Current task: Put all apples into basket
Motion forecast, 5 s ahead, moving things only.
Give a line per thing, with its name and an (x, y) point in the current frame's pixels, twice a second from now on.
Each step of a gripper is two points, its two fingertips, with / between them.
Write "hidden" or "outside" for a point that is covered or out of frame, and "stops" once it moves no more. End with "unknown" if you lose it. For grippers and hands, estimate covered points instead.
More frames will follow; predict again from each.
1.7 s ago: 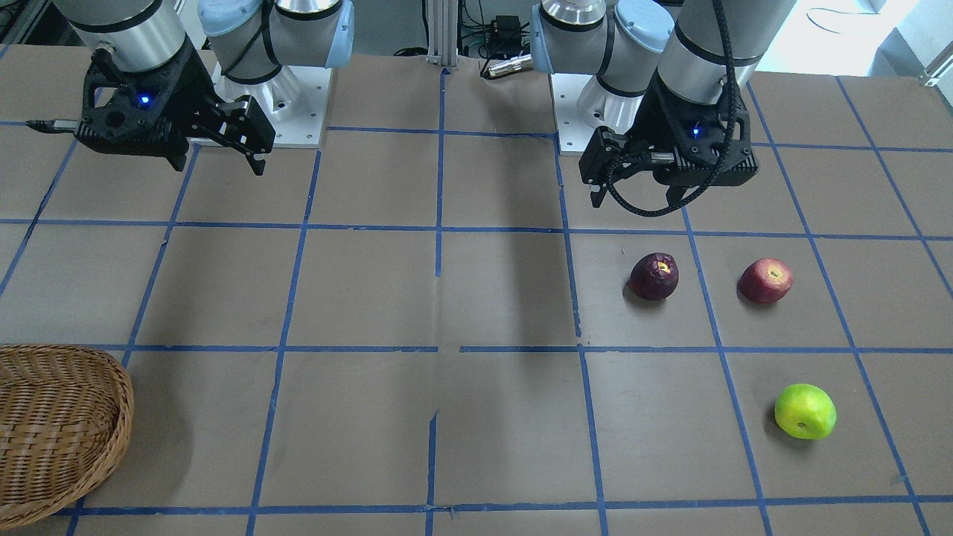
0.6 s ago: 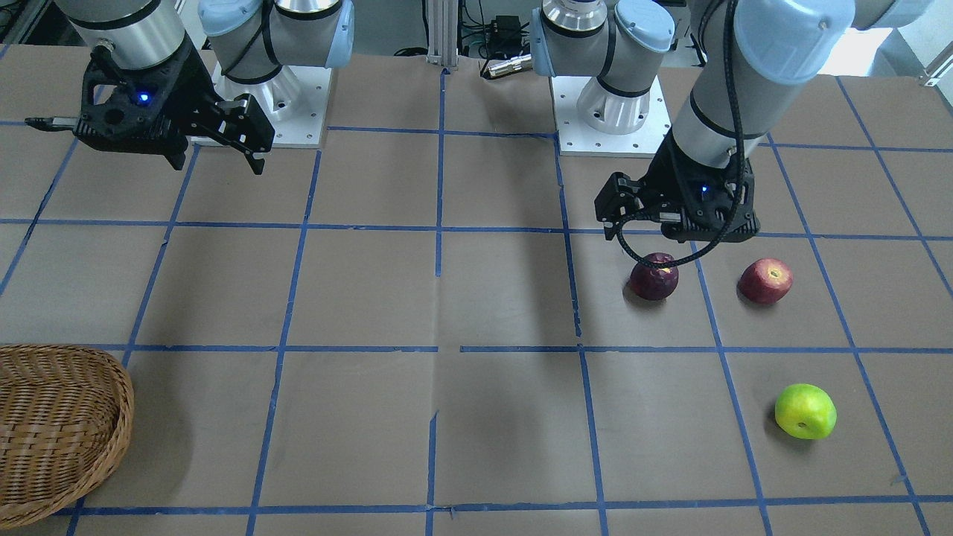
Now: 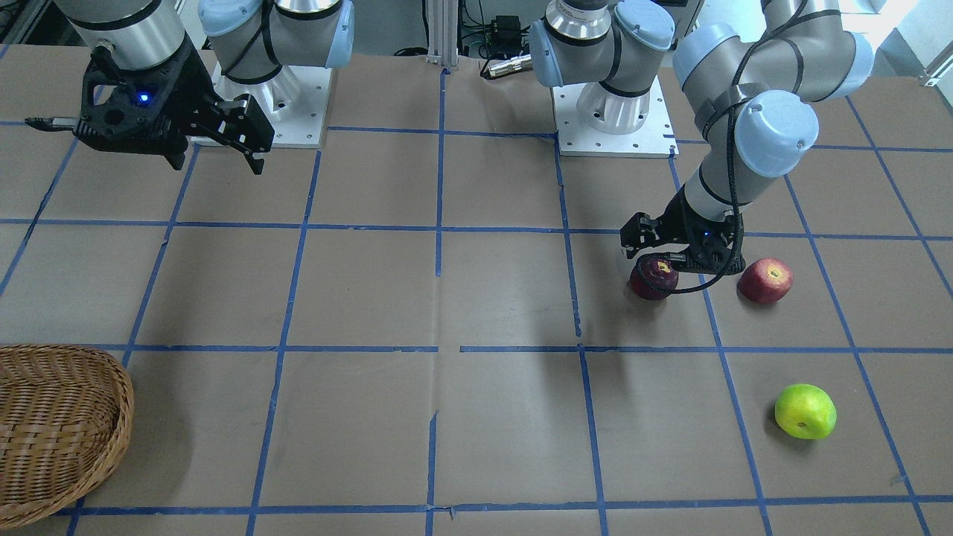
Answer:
dark purple-red apple: (652, 277) (652, 277) (647, 282) (626, 293) (536, 314) (458, 332) (450, 334) stops
robot's left gripper: (682, 258)/(630, 255) (680, 264)/(632, 259) (672, 270)/(637, 268) (649, 278)/(614, 281) (541, 289)/(506, 297) (472, 315)/(436, 323) (468, 317)/(426, 326) (503, 312)/(443, 318) (639, 280)/(574, 279) (779, 262)/(713, 258) (835, 268)/(779, 262)
robot's right gripper: (258, 170)/(185, 166) (258, 170)/(185, 166) (258, 170)/(186, 166) (259, 170)/(187, 166) (259, 174)/(187, 169) (260, 175)/(188, 170) (266, 183)/(197, 178) (268, 204)/(201, 198) (318, 248)/(254, 239) (426, 287)/(367, 277) (464, 313)/(409, 300)

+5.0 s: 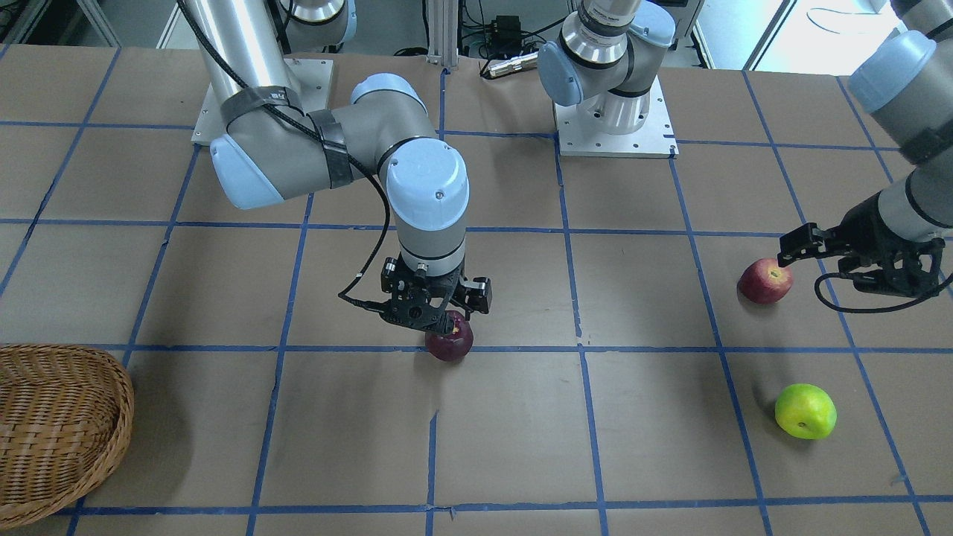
dark purple-red apple: (448, 335) (449, 336) (451, 338) (374, 345) (267, 356) (88, 365) hidden hidden hidden hidden hidden
red apple: (765, 280) (765, 280) (765, 280) (735, 277) (692, 272) (578, 293) (504, 310) (462, 323) (445, 331) stops
robot's left gripper: (835, 268)/(779, 262) (802, 281)/(752, 276) (778, 282)/(735, 278) (781, 281)/(741, 277) (710, 271)/(669, 273) (599, 281)/(557, 291) (501, 307)/(459, 314) (467, 318)/(425, 323) (472, 317)/(419, 321) (525, 308)/(467, 305) (668, 289)/(606, 282)
robot's right gripper: (464, 313)/(409, 300) (475, 330)/(422, 319) (476, 342)/(428, 332) (460, 338)/(414, 327) (303, 363)/(253, 341) (96, 364)/(39, 350) outside outside outside outside (2, 380)/outside

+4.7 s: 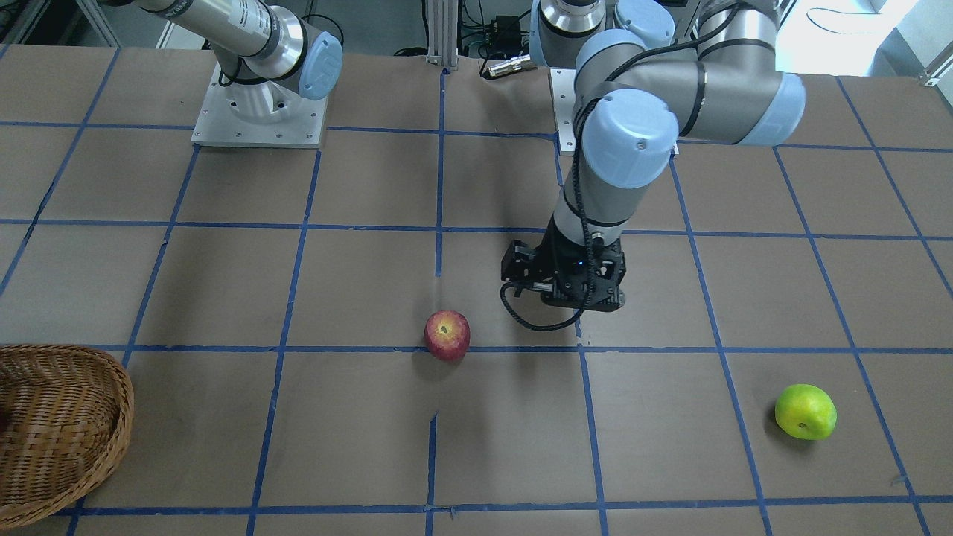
red apple: (447, 335) (447, 335) (447, 335) (447, 335) (447, 337) (446, 339) (445, 341) (424, 344) (285, 353) (145, 363) (41, 376)
green apple: (804, 411) (804, 411) (804, 411) (804, 411) (804, 411) (771, 404) (726, 395) (674, 383) (586, 357) (498, 331) (435, 313)
robot's left gripper: (579, 299)/(520, 292) (729, 292)/(667, 283) (831, 339)/(769, 321) (846, 400)/(786, 371) (835, 424)/(779, 392) (827, 427)/(778, 399) (788, 415)/(737, 389) (694, 387)/(641, 375) (553, 353)/(502, 355) (465, 312)/(416, 315) (462, 309)/(410, 313)
robot's right gripper: outside (64, 370)/outside (288, 347)/(222, 338) (408, 327)/(350, 316) (466, 339)/(412, 326) (469, 339)/(418, 327) (468, 340)/(421, 329) (457, 347)/(415, 337) (342, 348)/(297, 334) (152, 354)/(102, 345) (62, 382)/(9, 377)

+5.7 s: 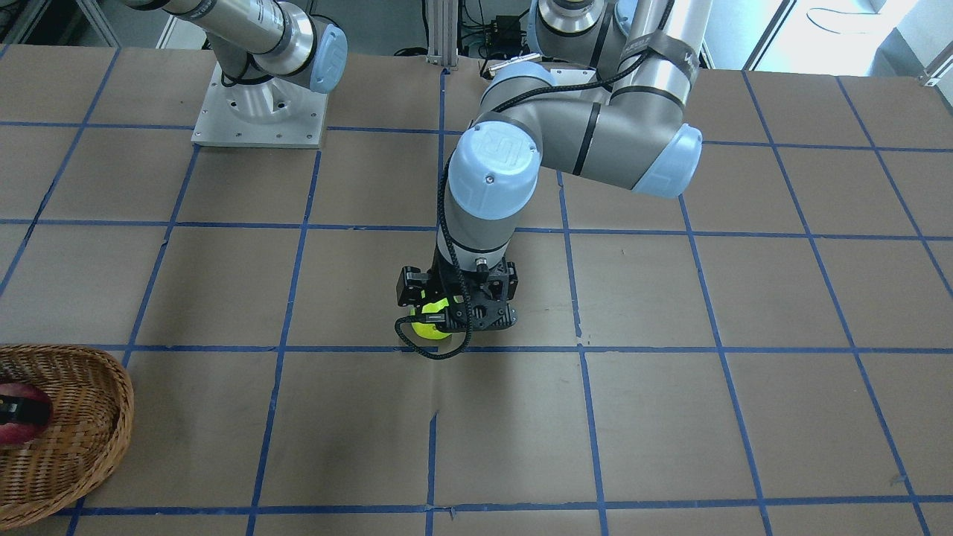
robot's left gripper: (480, 307)/(421, 311) (558, 247)/(492, 248) (645, 195)/(576, 190) (663, 185)/(596, 181) (666, 188)/(598, 185) stops
robot's right gripper: (40, 417)/outside (41, 413)/outside (34, 409)/outside (40, 393)/outside (104, 363)/(37, 364) (258, 348)/(194, 340) (382, 327)/(320, 324) (450, 323)/(392, 324) (455, 314)/(400, 315) (456, 313)/(403, 314) (464, 315)/(413, 317)

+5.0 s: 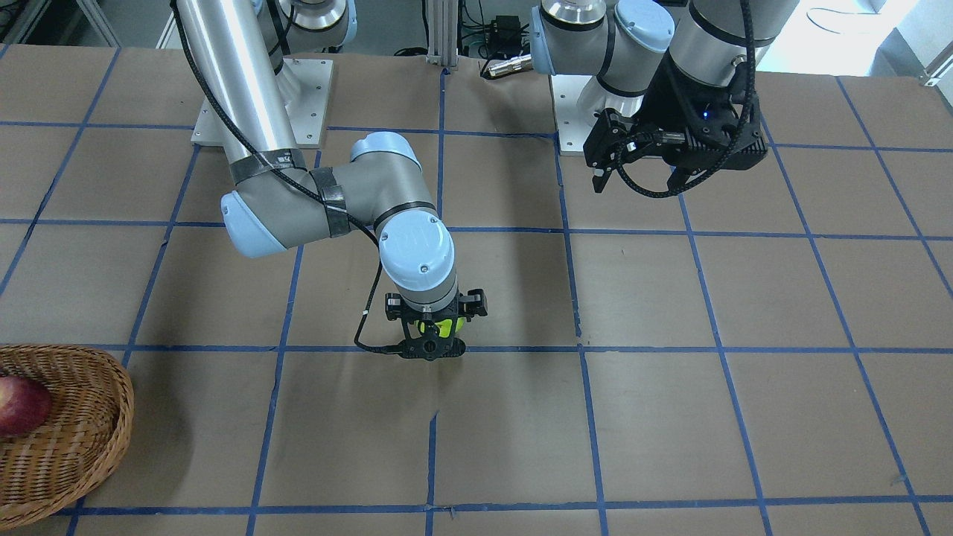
green apple: (439, 316) (434, 315) (326, 326) (160, 348) (113, 375) (66, 401) (58, 408) (57, 412) stops
robot's right gripper: (464, 315)/(413, 317) (459, 314)/(412, 315) (385, 327)/(331, 320) (179, 359)/(119, 346) (100, 399)/(38, 389) (88, 413)/(28, 405) (83, 411)/(17, 405) (74, 386)/(4, 380) (141, 327)/(71, 317) (205, 226)/(134, 212) (272, 192)/(198, 182)

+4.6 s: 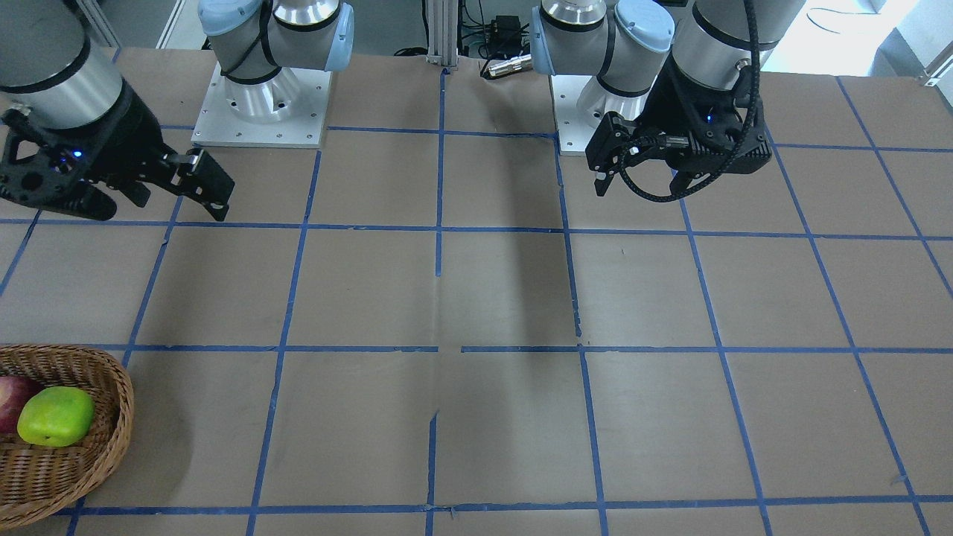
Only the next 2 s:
robot's right gripper: (218, 217)/(146, 204) (276, 190)/(202, 181) (263, 190)/(189, 178) (252, 185)/(180, 172) (251, 181)/(179, 167)

